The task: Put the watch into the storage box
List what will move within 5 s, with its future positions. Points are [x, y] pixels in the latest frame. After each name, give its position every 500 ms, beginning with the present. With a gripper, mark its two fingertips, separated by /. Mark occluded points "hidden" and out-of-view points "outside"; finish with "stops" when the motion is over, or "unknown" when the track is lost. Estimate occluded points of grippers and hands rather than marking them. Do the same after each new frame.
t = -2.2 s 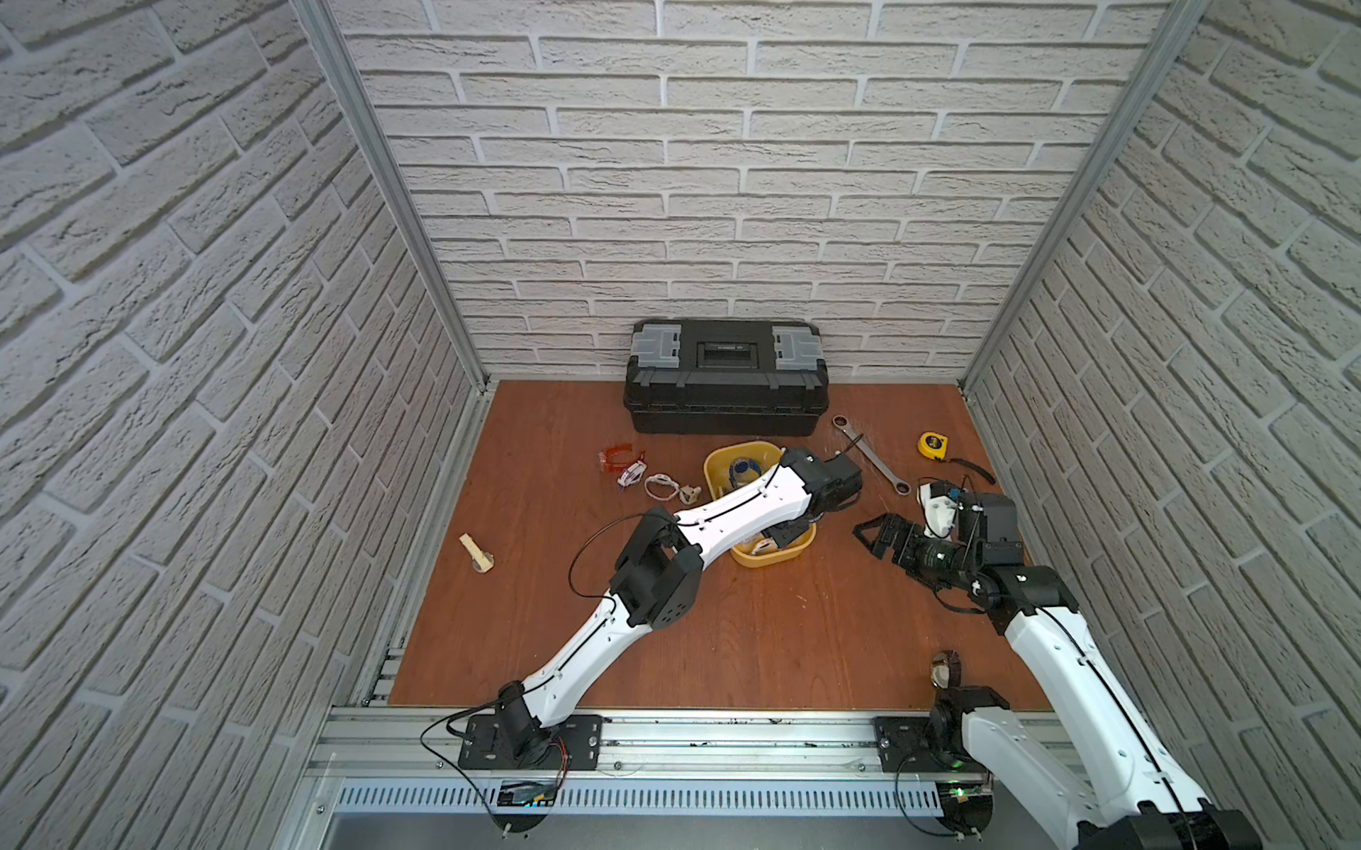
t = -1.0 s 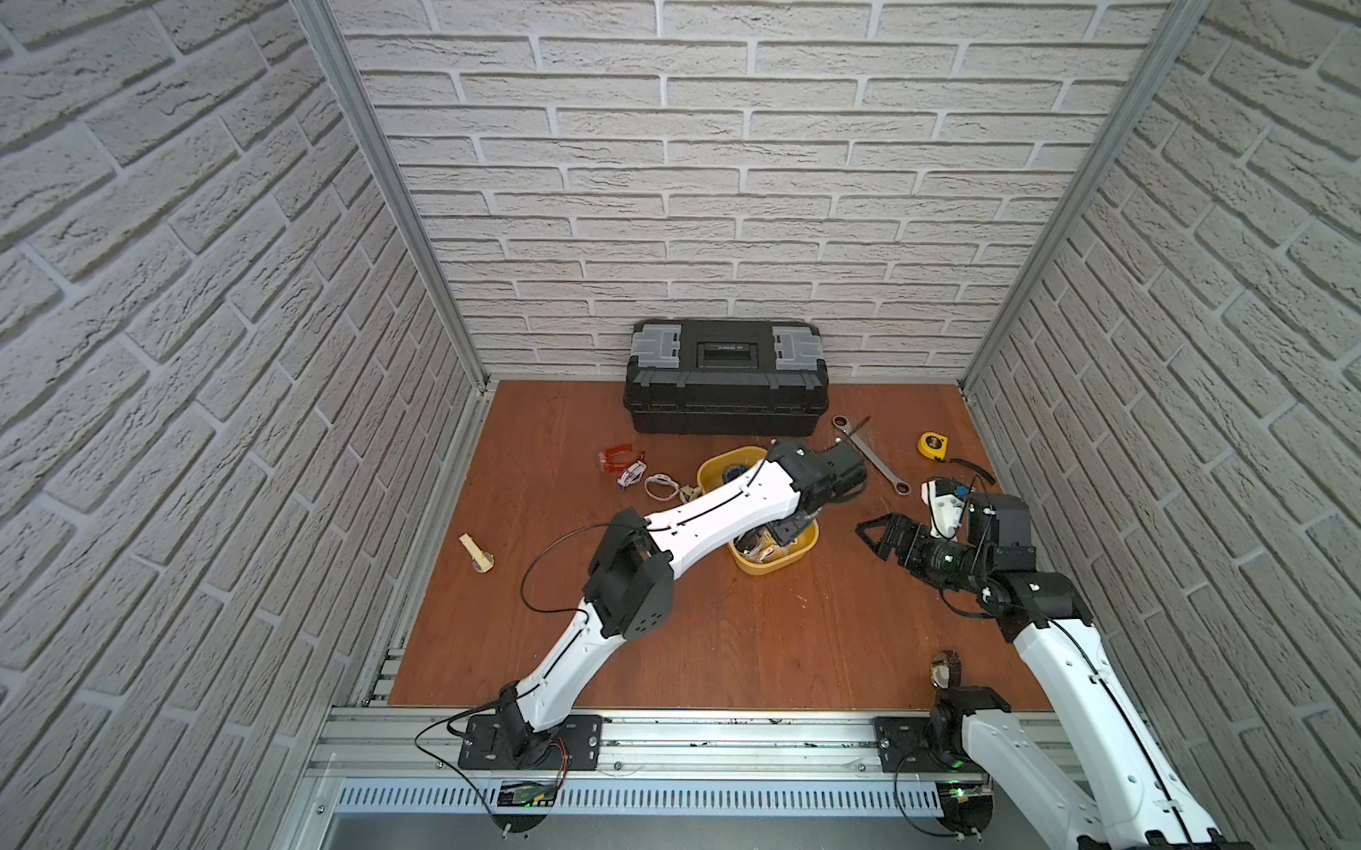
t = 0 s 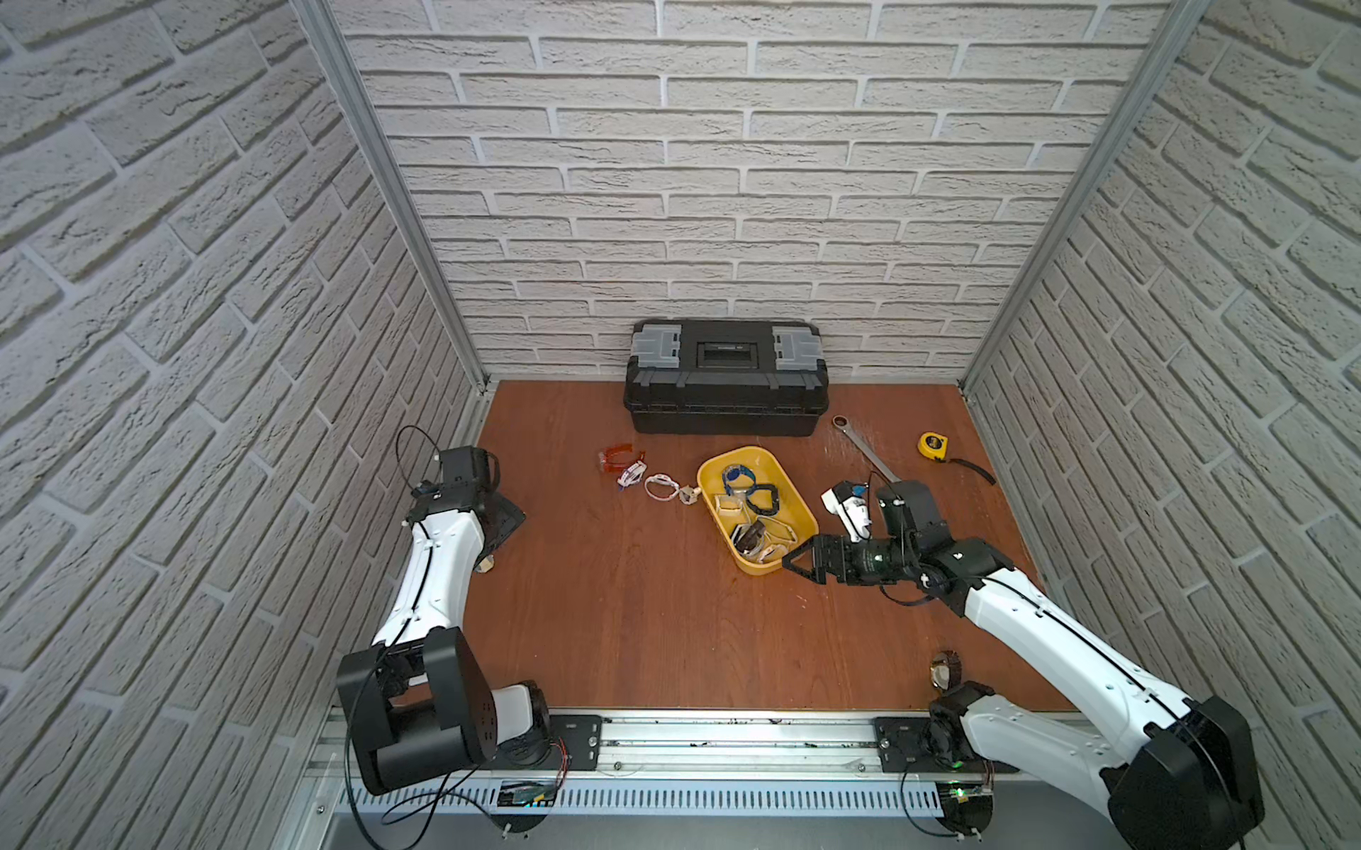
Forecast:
yellow storage box: [757, 510] [757, 510] [757, 510] [757, 510] [757, 510] [757, 510] [754, 510] [732, 514] stops
tan strap watch: [476, 552] [476, 552] [476, 552] [474, 556] [498, 527] hidden hidden hidden hidden [700, 516] [700, 516]
robot's left gripper: [461, 569]/[502, 525] [454, 577]/[485, 541] [460, 572]/[478, 552] [470, 563]/[475, 557] [500, 524]/[503, 522] [603, 480]/[606, 480] [666, 492]/[670, 493] [677, 499]/[681, 499] [706, 500]/[709, 501] [695, 511]/[699, 513] [688, 521]/[708, 529]
robot's right gripper: [783, 563]/[817, 566] [742, 576]/[776, 563] [714, 589]/[748, 567] [713, 587]/[747, 564] [718, 580]/[754, 556] [805, 516]/[853, 523] [779, 510]/[818, 518] [734, 539]/[772, 539] [795, 511]/[836, 517] [814, 532]/[858, 538] [815, 534]/[859, 540]

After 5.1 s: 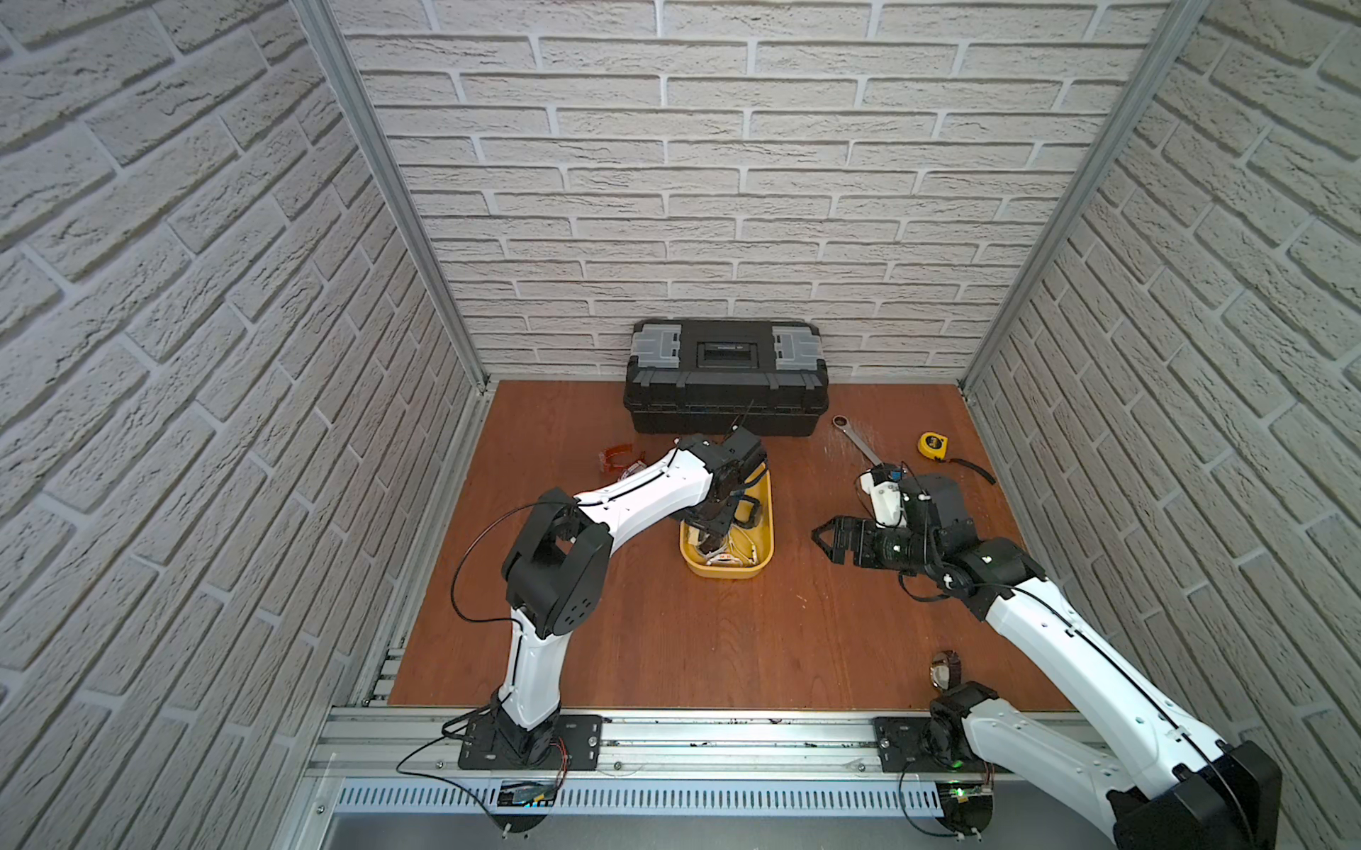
robot's left gripper: [686, 516]/[713, 527] [672, 475]/[718, 484] [586, 499]/[644, 493] [568, 515]/[626, 507] [560, 521]/[618, 512] [555, 524]/[613, 514] [552, 525]/[610, 514] [554, 526]/[611, 515] [554, 527]/[611, 516] [564, 529]/[620, 518] [589, 501]/[627, 495]
robot's right gripper: [815, 534]/[859, 540] [805, 533]/[846, 538] [717, 531]/[751, 529] [680, 517]/[710, 518] [678, 514]/[700, 516] [687, 515]/[694, 516] [691, 496]/[694, 496] [721, 483]/[725, 482] [703, 517]/[724, 505] [709, 489]/[749, 474] [740, 562]/[772, 541]

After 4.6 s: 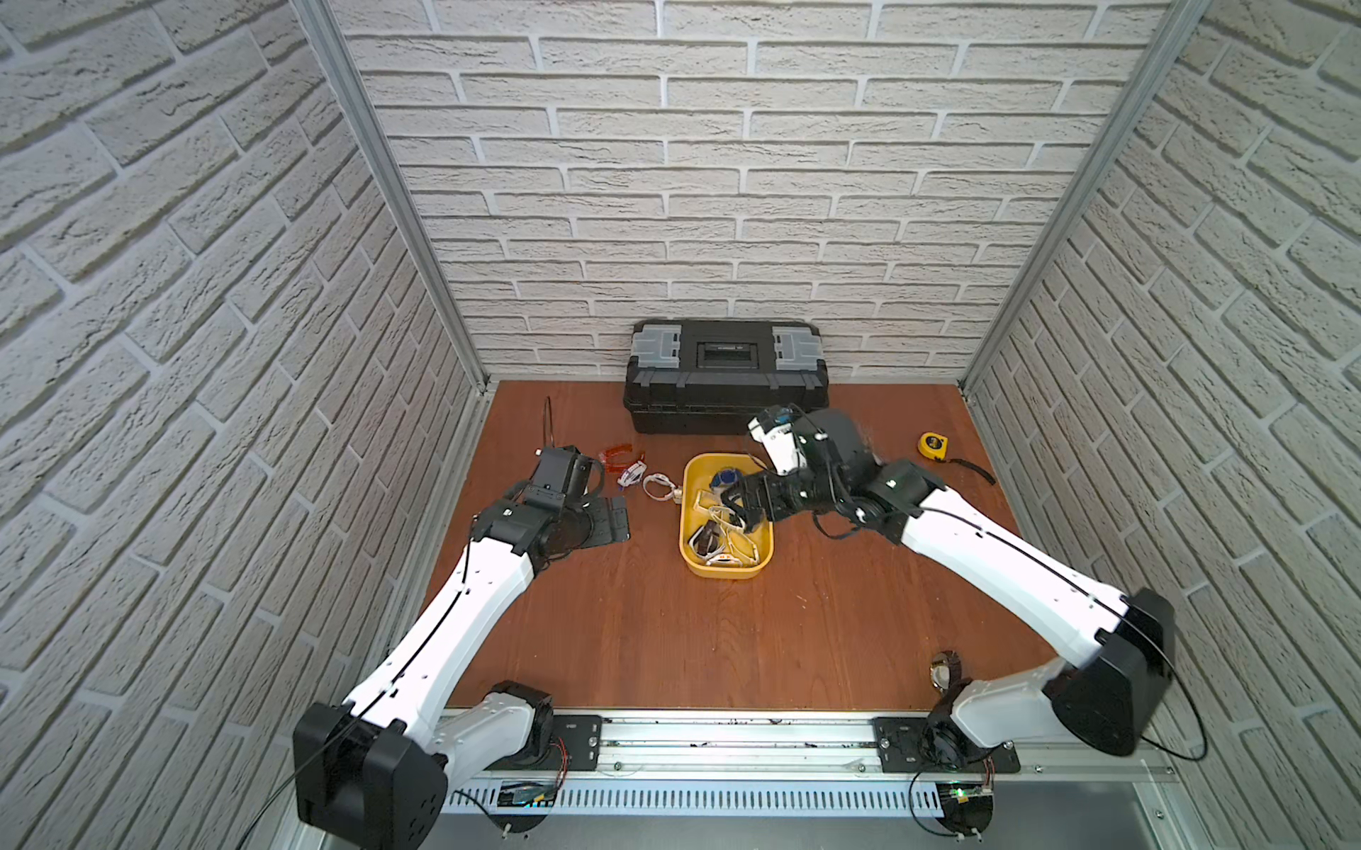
white and pink watch: [632, 472] [632, 472] hidden hidden hidden hidden [729, 512] stops
robot's left gripper: [570, 530]/[625, 519] [591, 491]/[628, 487] [613, 476]/[644, 483] [613, 469]/[634, 478] [625, 469]/[628, 471] [631, 455]/[635, 456] [726, 487]/[730, 489] [737, 494]/[741, 496] [737, 489]/[741, 490] [732, 483]/[744, 488] [718, 472]/[744, 481]
robot's right gripper: [722, 498]/[764, 483] [747, 564]/[777, 541] [758, 566]/[788, 541] [764, 569]/[795, 545] [763, 571]/[795, 547] [766, 574]/[798, 550] [774, 573]/[807, 548] [783, 573]/[816, 549] stops

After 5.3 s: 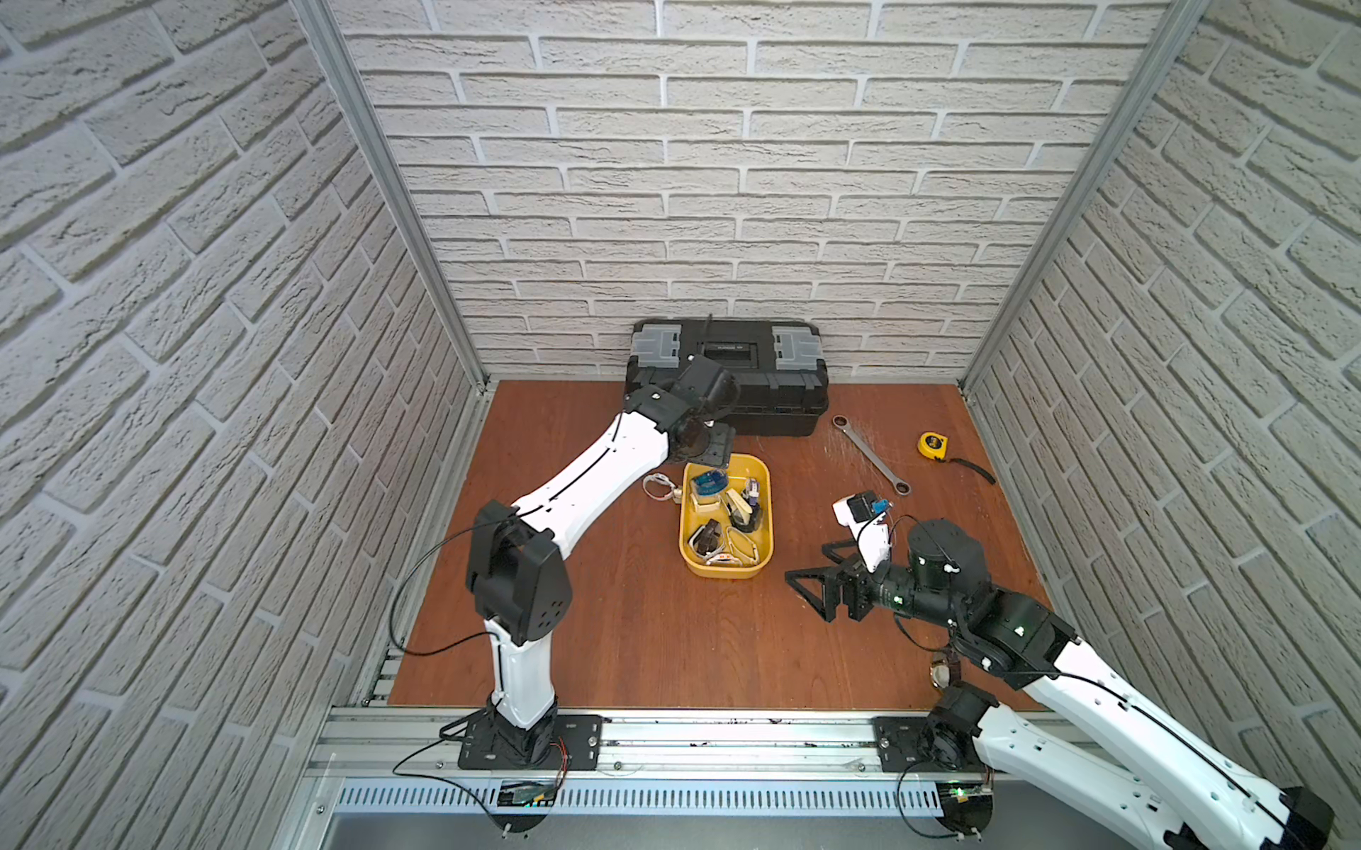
red-orange watch: hidden hidden [621, 457] [622, 463] [644, 472] [705, 494] [713, 502] stops
robot's left gripper: [685, 446]/[723, 452] [579, 478]/[611, 465] [580, 465]/[606, 456] [597, 463]/[607, 460] [603, 485]/[611, 483] [688, 485]/[697, 486] [691, 489]/[700, 490] [693, 504]/[706, 506] [689, 491]/[721, 496] [646, 470]/[679, 470] [622, 478]/[647, 473]

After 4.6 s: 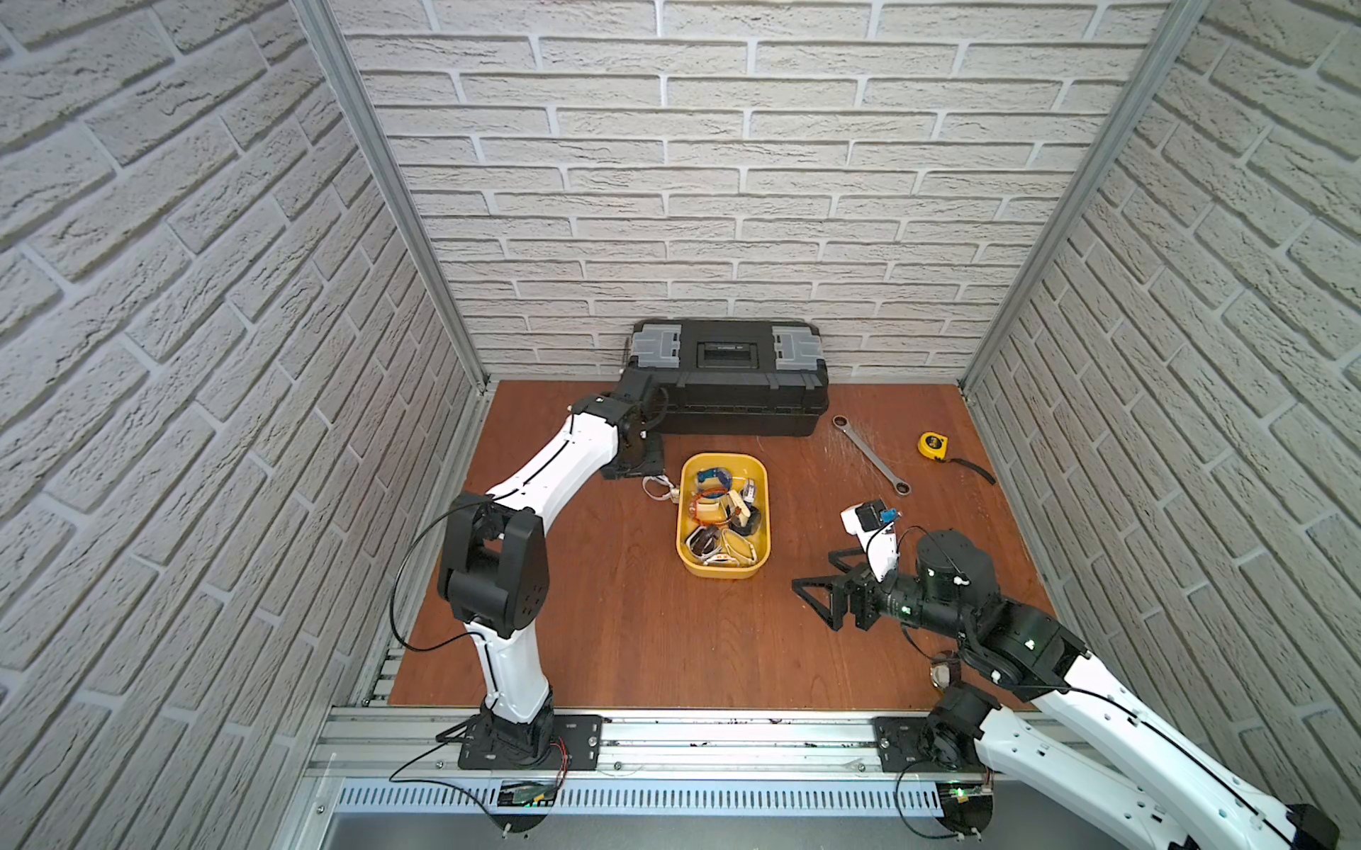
thin white loop watch: [659, 487] [659, 487] [659, 487] [653, 484] [656, 495] [709, 508] [739, 537] [744, 544] stops
robot's left gripper: [627, 472]/[659, 469] [624, 481]/[649, 476] [629, 484]/[652, 481] [638, 481]/[643, 481] [633, 484]/[634, 484] [705, 490]/[707, 491] [734, 521]/[736, 522] [723, 525]/[747, 535] [656, 460]/[690, 462] [649, 489]/[676, 487] [658, 492]/[682, 490]
robot's right gripper: [793, 584]/[827, 559] [790, 584]/[824, 559] [782, 588]/[815, 563] [751, 562]/[785, 536] [718, 560]/[751, 527] [741, 566]/[778, 529] [764, 578]/[802, 542] stops

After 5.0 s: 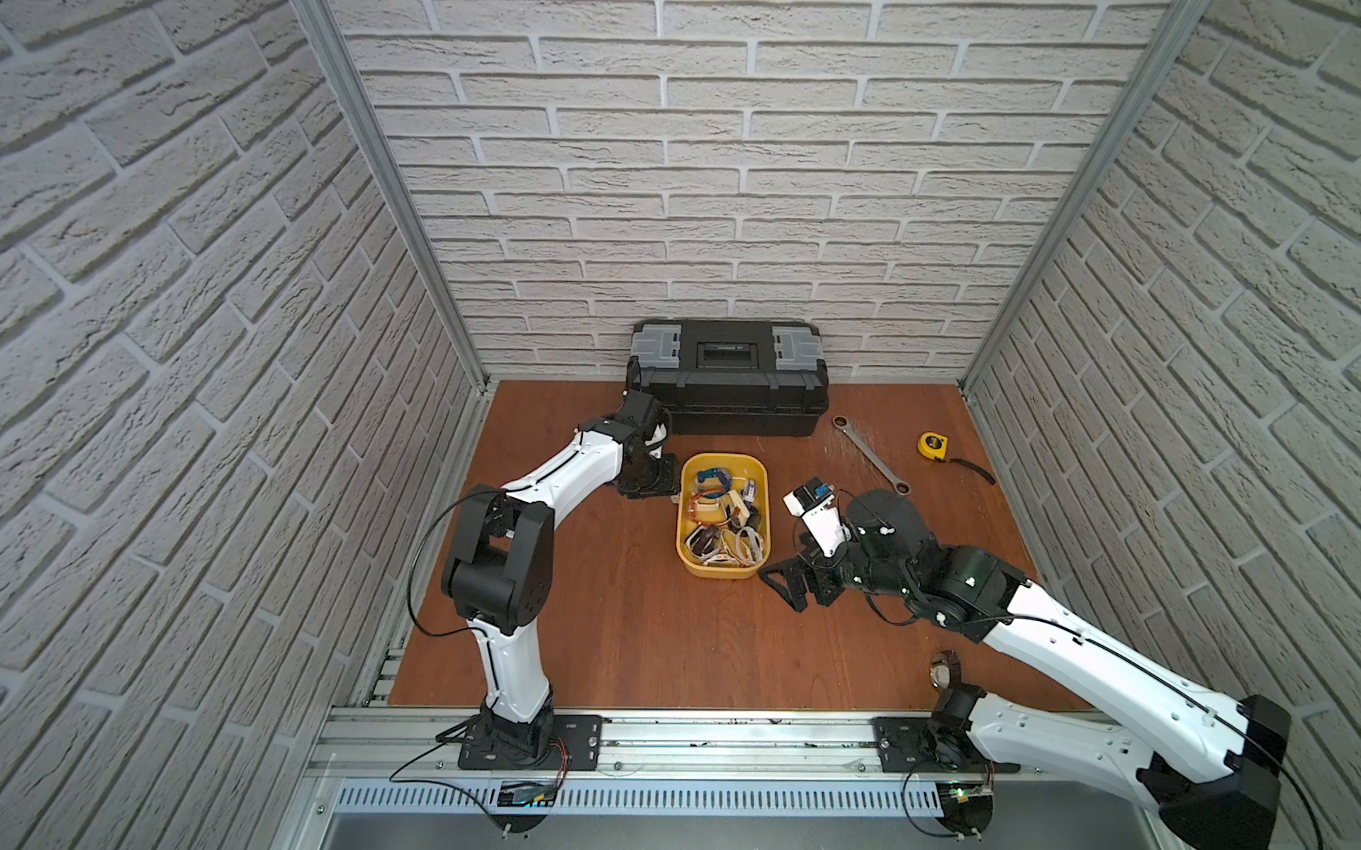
small beige watch: [676, 495] [676, 495] [676, 495] [678, 477] [684, 479] [689, 487] [690, 490] [690, 493] [687, 497] [709, 497] [731, 516]
robot's left gripper: [658, 492]/[682, 490] [664, 493]/[682, 492] [668, 489]/[674, 489] [652, 457]/[656, 456] [667, 479]/[671, 477] [669, 486]/[673, 484] [673, 492]/[677, 490] [674, 500]/[678, 498] [642, 511]/[674, 489] [612, 507]/[654, 484] [601, 515]/[646, 493]
robot's right gripper: [760, 574]/[800, 541] [760, 575]/[800, 543] [760, 576]/[800, 544] [724, 567]/[761, 540] [686, 523]/[723, 512] [709, 496]/[742, 502] [696, 493]/[722, 504] [689, 496]/[700, 502] [695, 493]/[698, 494] [726, 504]/[731, 503] [729, 507]/[734, 505]

